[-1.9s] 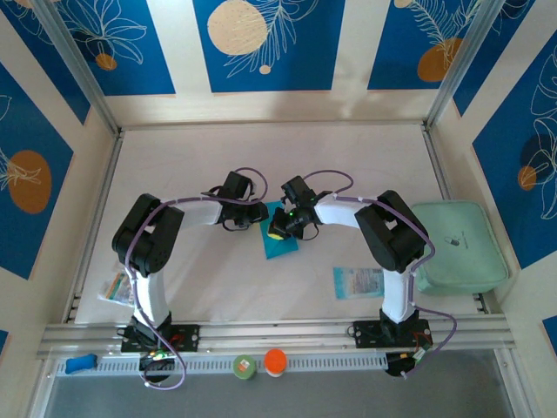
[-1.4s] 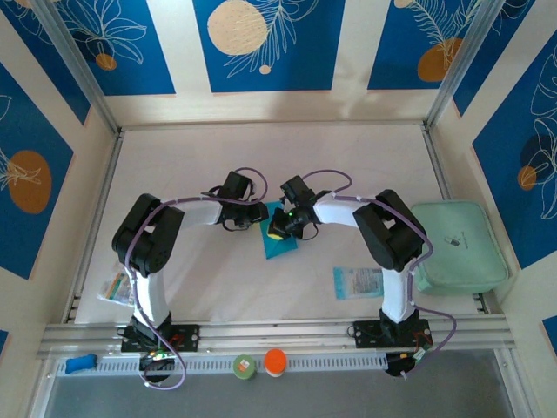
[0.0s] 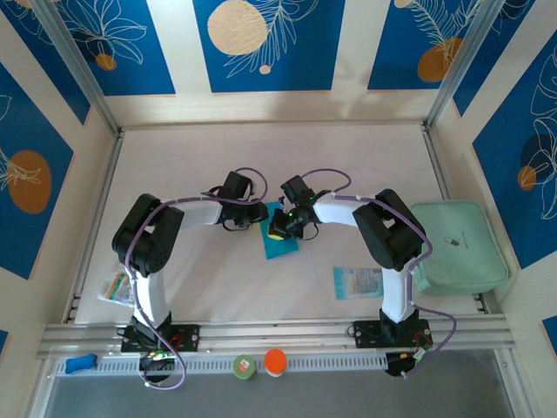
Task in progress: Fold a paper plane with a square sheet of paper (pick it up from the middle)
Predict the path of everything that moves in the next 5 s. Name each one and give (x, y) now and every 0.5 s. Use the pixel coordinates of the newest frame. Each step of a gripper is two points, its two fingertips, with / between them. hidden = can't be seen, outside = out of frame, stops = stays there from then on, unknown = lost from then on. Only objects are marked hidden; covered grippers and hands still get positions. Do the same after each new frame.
robot's left gripper: (262, 219)/(267, 217) (256, 217)/(263, 214) (236, 207)/(245, 202) (253, 224)/(257, 222) (264, 235)/(265, 235) (264, 235)/(264, 235) (265, 235)/(265, 234) (265, 234)/(265, 234) (271, 229)/(274, 228) (278, 246)/(281, 244) (276, 246)/(278, 245)

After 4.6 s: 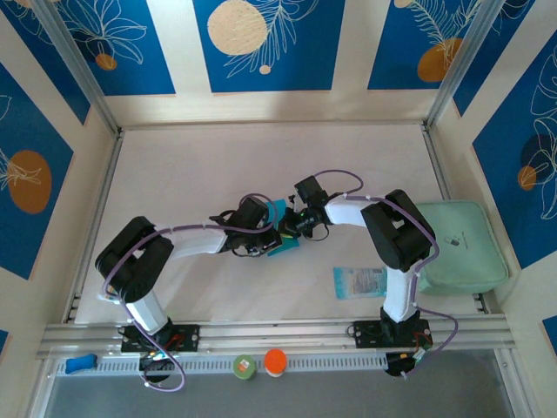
blue folded paper: (277, 227) (277, 228) (278, 229) (278, 229) (278, 229) (278, 229) (279, 230) (279, 230) (284, 224) (301, 205) (282, 221)
robot's left gripper: (277, 245)/(280, 244) (275, 248)/(278, 247) (275, 249)/(277, 248) (275, 251)/(275, 251) (264, 263)/(264, 263) (271, 250)/(271, 250) (270, 251)/(270, 251) (270, 251)/(270, 251) (269, 252)/(269, 252) (269, 252)/(269, 251) (267, 247)/(270, 246)
robot's right gripper: (281, 234)/(281, 234) (281, 234)/(281, 234) (281, 233)/(281, 233) (281, 233)/(281, 233) (281, 233)/(281, 233) (281, 234)/(281, 234) (282, 234)/(282, 234) (280, 244)/(280, 244) (283, 240)/(283, 240) (306, 211)/(306, 211) (287, 229)/(287, 229)

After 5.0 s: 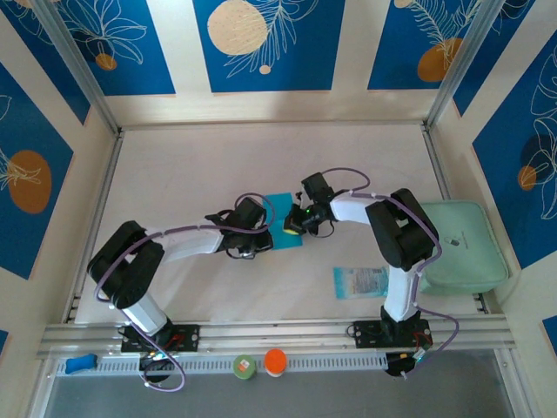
blue folded paper: (282, 221) (275, 231) stops
robot's right gripper: (286, 230)/(286, 230) (280, 238)/(280, 238) (294, 223)/(294, 223) (293, 225)/(293, 225) (289, 228)/(297, 233) (285, 231)/(294, 236) (284, 236)/(291, 240) (281, 237)/(288, 241) (280, 235)/(285, 238) stops

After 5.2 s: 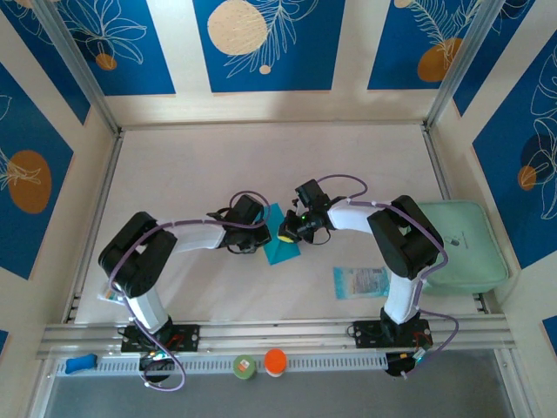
blue folded paper: (276, 234) (277, 217) (272, 201) (268, 203) (252, 212) (236, 220) (238, 223) (241, 224) (241, 223) (250, 224) (271, 227)
robot's left gripper: (265, 240)/(267, 239) (238, 227)/(256, 212) (256, 222)/(269, 205) (267, 212)/(271, 206) (264, 216)/(264, 216) (236, 213)/(237, 213) (245, 227)/(253, 229) (243, 224)/(262, 221) (190, 230)/(217, 215) (189, 233)/(216, 218) (213, 236)/(237, 222)
robot's right gripper: (281, 236)/(281, 237) (283, 211)/(283, 211) (278, 198)/(278, 198) (278, 200)/(278, 200) (290, 198)/(297, 207) (310, 196)/(327, 207) (322, 196)/(338, 207) (302, 208)/(318, 216) (239, 226)/(254, 227) (244, 232)/(258, 233) (272, 228)/(285, 228)

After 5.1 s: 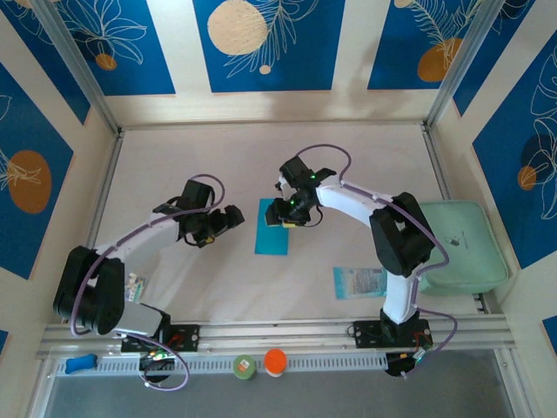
robot's left gripper: (216, 237)/(240, 222) (241, 243)/(257, 232) (251, 252)/(261, 246) (254, 254)/(261, 250) (259, 248)/(265, 244) (254, 251)/(262, 246) (256, 250)/(262, 246) (260, 246)/(264, 243) (258, 244)/(261, 242) (263, 234)/(264, 233) (265, 231)/(265, 231)

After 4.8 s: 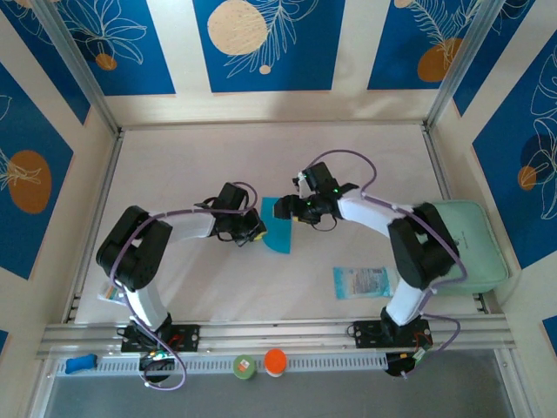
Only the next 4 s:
blue folded paper: (276, 225) (274, 221) (274, 220) (275, 215) (269, 222) (267, 227) (265, 233) stops
robot's left gripper: (264, 233)/(265, 232) (265, 229)/(265, 228) (265, 228)/(265, 228) (263, 227)/(264, 225) (244, 225)/(249, 219) (251, 224)/(256, 220) (254, 229)/(257, 227) stops
robot's right gripper: (277, 215)/(294, 218) (271, 234)/(286, 223) (264, 245)/(272, 233) (264, 238)/(266, 235) (263, 241)/(263, 240) (259, 254)/(259, 254) (263, 254)/(263, 254) (270, 259)/(272, 257) (269, 258)/(272, 254)

